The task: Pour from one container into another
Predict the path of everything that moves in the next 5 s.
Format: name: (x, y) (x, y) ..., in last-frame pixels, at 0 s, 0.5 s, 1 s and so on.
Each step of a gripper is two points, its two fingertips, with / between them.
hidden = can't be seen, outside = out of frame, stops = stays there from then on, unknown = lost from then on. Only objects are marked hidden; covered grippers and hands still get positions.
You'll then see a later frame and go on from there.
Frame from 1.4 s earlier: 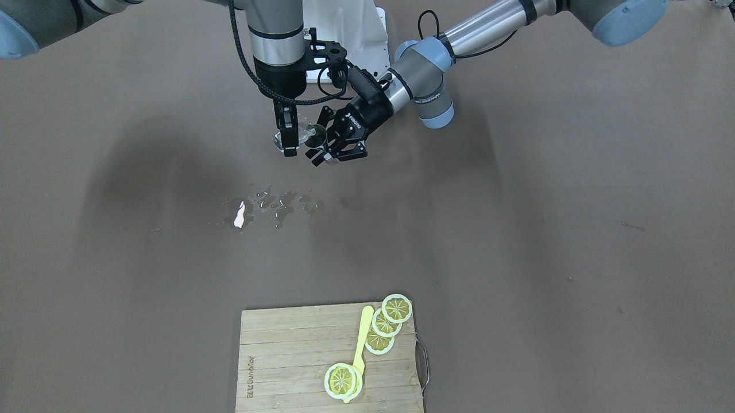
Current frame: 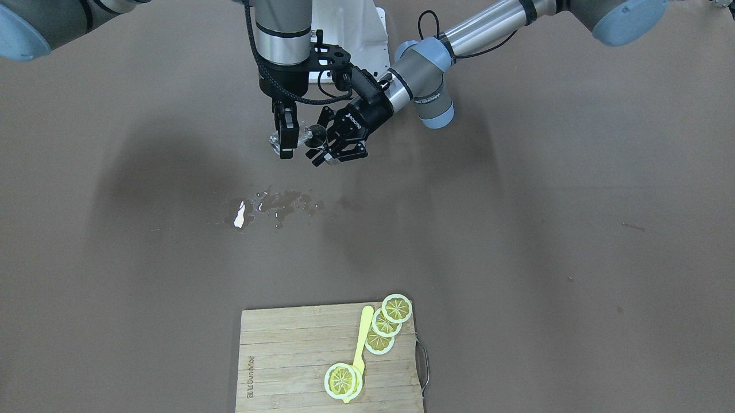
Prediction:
small clear glass cup: (288, 140) (293, 141) (293, 141) (293, 140) (294, 132) (294, 124) (291, 113) (261, 118) (225, 127) (185, 141) (154, 157)
steel jigger: (322, 145) (322, 145) (322, 145) (322, 146) (322, 147) (322, 148) (323, 149) (324, 150) (326, 151) (329, 153) (337, 161)
robot's left gripper: (313, 164)/(308, 158) (313, 164)/(308, 158) (313, 165)/(308, 159) (313, 165)/(308, 159) (314, 167)/(309, 161) (314, 167)/(309, 161) (315, 168)/(310, 162) (316, 168)/(310, 162) (317, 170)/(312, 164) (319, 171)/(313, 165) (329, 180)/(323, 174)
robot's right gripper: (283, 142)/(287, 159) (288, 144)/(292, 161) (288, 144)/(292, 161) (287, 142)/(291, 159) (288, 137)/(292, 154) (290, 127)/(294, 143) (285, 120)/(288, 137) (260, 127)/(260, 146) (226, 134)/(223, 156) (191, 144)/(186, 167) (168, 161)/(162, 184)

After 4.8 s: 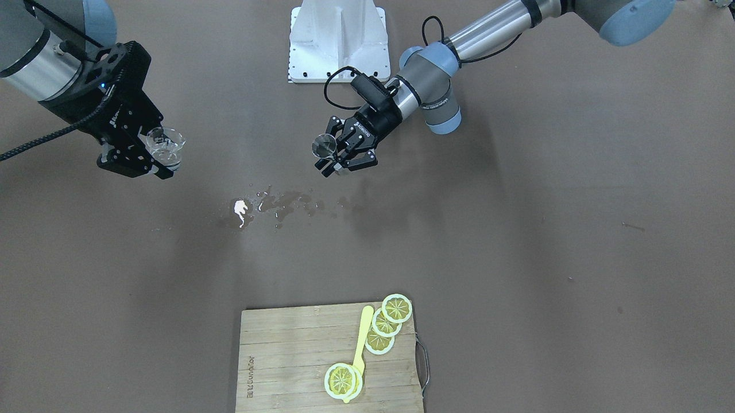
small clear glass cup: (164, 148) (142, 167) (122, 184) (112, 196) (103, 208) (109, 209) (116, 213) (123, 216) (127, 215) stops
steel jigger: (331, 155) (343, 167) (376, 188) (427, 211) (476, 232) (494, 234) (508, 240) (526, 246) (555, 251) (584, 256) (604, 256)
robot's left gripper: (322, 174)/(317, 168) (334, 187)/(328, 181) (368, 212)/(361, 206) (435, 247)/(426, 241) (468, 262)/(459, 256) (485, 263)/(476, 258) (505, 271)/(494, 265) (513, 274)/(502, 269) (553, 281)/(541, 278) (583, 286)/(572, 285) (604, 288)/(595, 289)
robot's right gripper: (178, 151)/(172, 174) (159, 169)/(152, 192) (139, 185)/(130, 207) (131, 197)/(120, 219) (123, 207)/(111, 228) (129, 207)/(118, 228) (139, 211)/(127, 231) (144, 215)/(131, 234) stops

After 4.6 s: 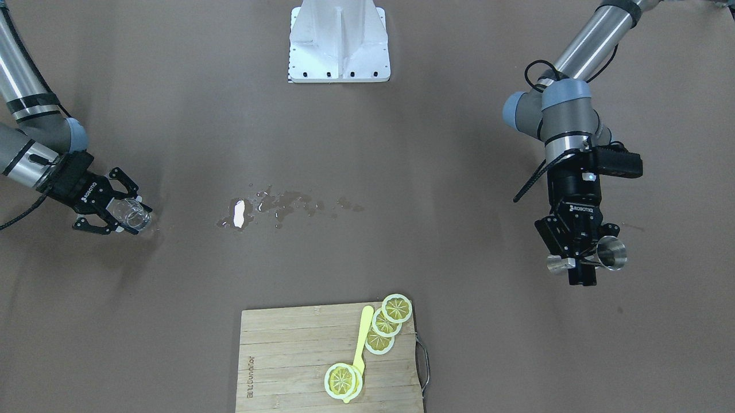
small clear glass cup: (132, 215) (132, 217) (140, 218) (150, 219) (157, 219) stops
steel jigger: (590, 257) (609, 256) (620, 253) (631, 249) (637, 245) (634, 239) (632, 233) (628, 232) (625, 234) (624, 243) (618, 249)
robot's left gripper: (587, 286)/(576, 285) (611, 286)/(602, 288) (638, 281)/(630, 284) (648, 277)/(641, 282) (653, 268)/(646, 274) (643, 260)/(637, 266) (645, 252)/(639, 258) (647, 248)/(642, 255) (638, 250)/(633, 256) (638, 260)/(633, 266) (637, 267)/(632, 274)
robot's right gripper: (150, 213)/(137, 232) (149, 215)/(136, 234) (161, 218)/(149, 237) (173, 218)/(161, 237) (174, 217)/(161, 238) (175, 208)/(153, 242) (177, 206)/(154, 241) (176, 202)/(152, 238) (160, 201)/(132, 240) (133, 208)/(97, 248) (103, 217)/(58, 254)

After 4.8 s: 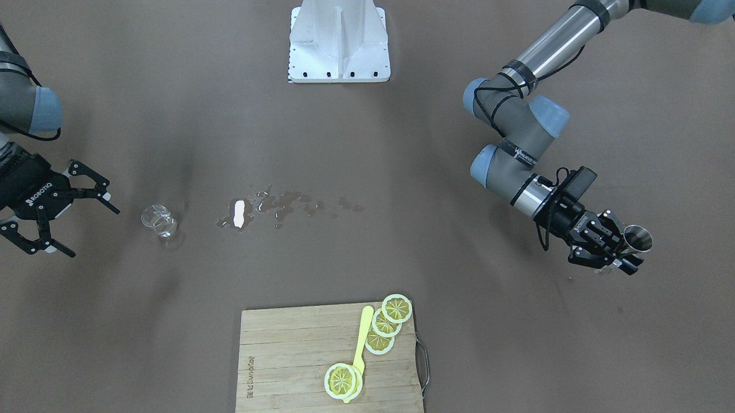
steel jigger: (624, 248) (613, 250) (604, 251) (597, 250) (589, 251) (583, 252) (577, 252) (575, 252) stops
robot's left gripper: (640, 264)/(635, 271) (628, 268)/(624, 274) (619, 266)/(615, 273) (609, 263)/(605, 270) (602, 262)/(598, 269) (596, 263)/(592, 270) (591, 264)/(586, 271) (588, 264)/(584, 270) stops
robot's right gripper: (117, 214)/(76, 252) (78, 223)/(28, 255) (19, 229)/outside outside outside stops

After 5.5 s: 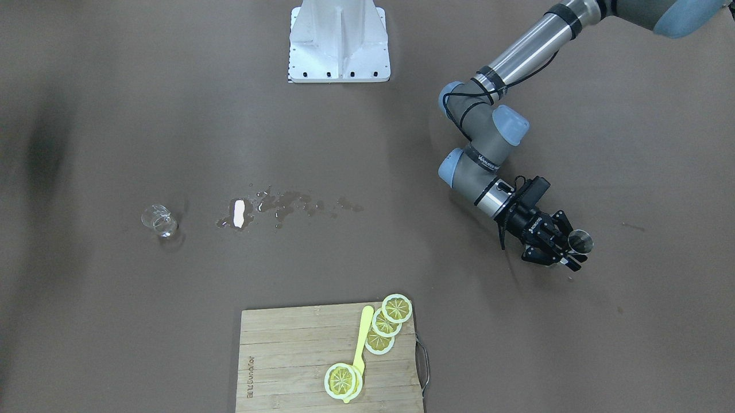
robot's left gripper: (584, 261)/(579, 268) (584, 258)/(576, 270) (586, 257)/(577, 270) (590, 243)/(569, 273) (589, 242)/(568, 272) (588, 241)/(566, 271) (587, 237)/(564, 268) (581, 232)/(556, 261) (580, 220)/(555, 248) (597, 201)/(571, 229) (599, 195)/(571, 222)

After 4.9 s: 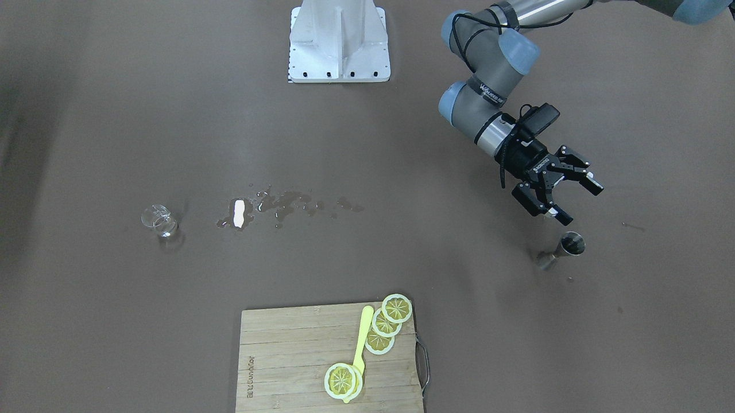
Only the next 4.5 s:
robot's left gripper: (600, 194)/(572, 222) (597, 200)/(571, 226) (599, 208)/(572, 236) (606, 218)/(574, 249) (608, 226)/(574, 256) (615, 231)/(577, 262) (628, 239)/(588, 271) (645, 248)/(602, 280) (670, 259)/(621, 291) (696, 270)/(642, 301)

